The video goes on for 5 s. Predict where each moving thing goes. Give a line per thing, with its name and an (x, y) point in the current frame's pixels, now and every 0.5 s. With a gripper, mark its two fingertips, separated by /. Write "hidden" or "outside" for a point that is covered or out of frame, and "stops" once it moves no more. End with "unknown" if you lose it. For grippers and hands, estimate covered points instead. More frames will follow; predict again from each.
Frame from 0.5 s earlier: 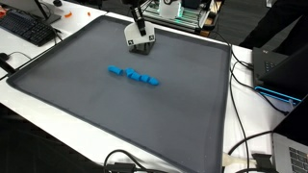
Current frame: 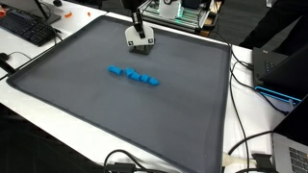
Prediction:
white cutting blade with markers: (140, 36) (139, 38) (139, 40) stops
gripper: (143, 37)/(143, 38) (142, 39)/(142, 40) (141, 41)/(141, 41) (141, 43)/(141, 44) (140, 44)/(140, 44) (140, 44)/(140, 44) (140, 44)/(140, 45) (142, 41)/(140, 47) (139, 31)/(135, 40) (135, 19)/(133, 27) (130, 6)/(138, 14)

